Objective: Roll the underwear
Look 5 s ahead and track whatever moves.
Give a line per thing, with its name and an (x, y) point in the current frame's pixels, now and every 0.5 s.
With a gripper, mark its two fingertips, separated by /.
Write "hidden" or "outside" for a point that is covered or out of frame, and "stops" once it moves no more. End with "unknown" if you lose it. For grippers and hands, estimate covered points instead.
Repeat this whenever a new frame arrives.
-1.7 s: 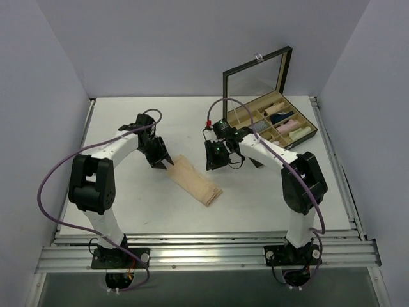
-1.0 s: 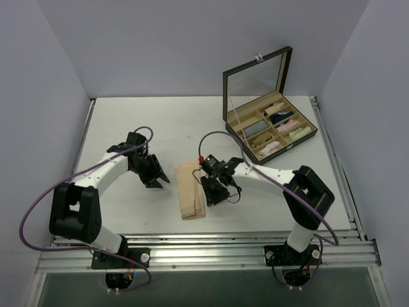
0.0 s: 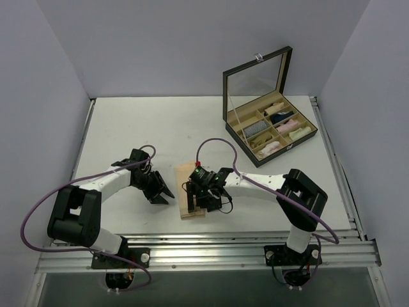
beige folded underwear: (190, 190) (190, 190) (189, 189) (189, 188) (189, 185) (190, 185) (191, 184) (191, 184) (192, 183) (195, 184) (198, 186)
robot's left gripper: (168, 202)/(174, 197) (171, 210)/(177, 203) (175, 214)/(182, 204) (184, 212)/(190, 204) (185, 214)/(190, 206) (187, 213)/(192, 206) (183, 213)/(190, 205) (181, 213)/(187, 204) (181, 211)/(187, 202) (184, 205)/(184, 205) (183, 206)/(183, 206)
robot's right gripper: (190, 212)/(207, 211) (198, 212)/(203, 212) (197, 211)/(201, 211) (196, 210)/(199, 210) (198, 207)/(200, 207) (198, 208)/(199, 208) (196, 204)/(197, 204) (193, 202)/(195, 203) (192, 201)/(194, 202) (191, 203)/(192, 204) (192, 198)/(203, 198)

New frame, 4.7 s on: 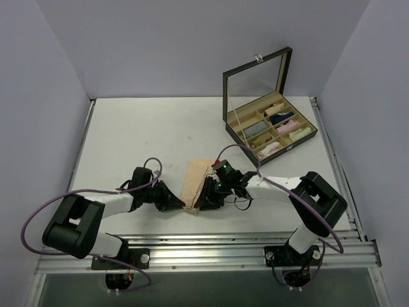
beige folded underwear: (197, 185) (199, 186) (201, 187) (202, 187) (203, 186) (205, 186) (206, 187) (207, 187) (208, 188) (209, 190) (209, 191)
robot's left gripper: (184, 204)/(184, 204) (183, 209)/(183, 209) (184, 209)/(184, 209) (182, 208)/(182, 208) (175, 209)/(178, 205) (163, 189)/(169, 182) (169, 189)/(175, 183) (179, 196)/(185, 191) (181, 206)/(187, 202) (182, 207)/(188, 203) (183, 208)/(189, 204)
robot's right gripper: (195, 205)/(199, 208) (188, 209)/(201, 202) (187, 220)/(195, 207) (187, 220)/(191, 207) (185, 212)/(186, 210) (185, 211)/(186, 209) (191, 202)/(192, 202) (193, 207)/(194, 206) (194, 207)/(196, 206) (191, 214)/(197, 208) (189, 213)/(198, 206)

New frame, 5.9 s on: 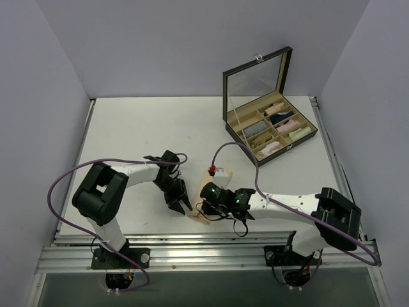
robot's left gripper: (185, 213)/(192, 210) (185, 210)/(192, 206) (188, 208)/(194, 204) (190, 213)/(197, 210) (192, 217)/(199, 214) (190, 203)/(191, 202) (195, 210)/(195, 210) (195, 215)/(195, 215) (199, 214)/(199, 214) (200, 204)/(203, 203) (200, 206)/(206, 204)
robot's right gripper: (202, 207)/(204, 207) (210, 211)/(211, 211) (202, 209)/(204, 209) (198, 213)/(200, 213) (197, 212)/(199, 212) (197, 212)/(199, 213) (196, 212)/(198, 212) (195, 211)/(201, 211) (202, 207)/(207, 207) (214, 202)/(220, 204) (215, 207)/(222, 209)

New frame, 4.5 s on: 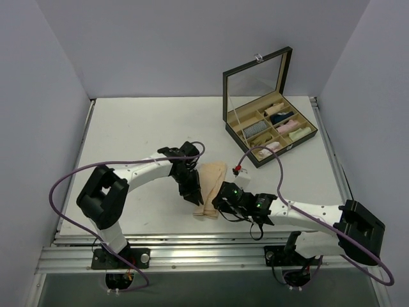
robot's left gripper: (200, 204)/(203, 203) (200, 206)/(206, 204) (207, 204)/(207, 204) (211, 206)/(211, 206) (210, 207)/(210, 207) (211, 205)/(211, 205) (189, 193)/(196, 189) (189, 207)/(197, 202) (190, 211)/(198, 205) (192, 210)/(199, 205) (194, 210)/(199, 206)
robot's right gripper: (213, 201)/(219, 203) (215, 207)/(223, 209) (211, 205)/(216, 207) (213, 205)/(221, 208) (206, 207)/(215, 209) (207, 208)/(209, 209) stops

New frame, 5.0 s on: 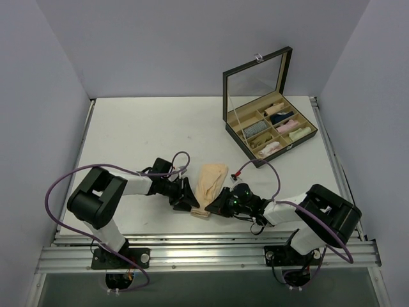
beige folded underwear: (209, 189) (210, 188) (209, 185) (206, 184) (205, 184) (204, 184) (204, 185) (201, 188) (201, 186) (201, 184) (201, 181)
robot's left gripper: (194, 210)/(199, 206) (198, 207)/(198, 207) (198, 203)/(198, 203) (190, 203)/(190, 203) (189, 202)/(189, 202) (188, 202)/(188, 202) (172, 191)/(178, 185) (176, 197)/(181, 191) (179, 195)/(185, 188) (182, 187)/(187, 182) (182, 195)/(188, 190)
robot's right gripper: (206, 208)/(208, 209) (205, 206)/(207, 207) (201, 198)/(212, 198) (189, 209)/(199, 201) (186, 212)/(194, 202) (191, 206)/(193, 204) (191, 201)/(193, 200) (189, 202)/(191, 202) (190, 201)/(191, 201) (192, 198)/(193, 198) (191, 195)/(192, 195)

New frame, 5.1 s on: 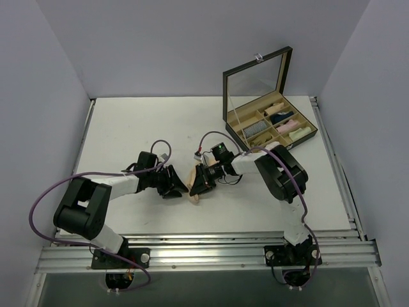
beige folded underwear: (201, 180) (203, 182) (202, 183) (202, 184) (201, 184) (198, 183) (195, 181) (193, 179) (192, 178) (190, 176) (189, 176)
robot's left gripper: (182, 194)/(188, 190) (183, 189)/(189, 186) (189, 191)/(195, 189) (191, 192)/(196, 191) (193, 192)/(193, 192) (189, 191)/(189, 191) (179, 189)/(184, 187) (172, 195)/(180, 190) (178, 197)/(185, 190) (178, 195)/(184, 188) (174, 191)/(179, 184)
robot's right gripper: (191, 195)/(192, 195) (195, 199)/(196, 199) (196, 202)/(197, 203) (196, 202)/(197, 202) (194, 200)/(198, 200) (191, 201)/(196, 200) (190, 197)/(192, 197) (189, 196)/(190, 196) (187, 195)/(189, 195) (184, 193)/(186, 193) (180, 192)/(182, 192)

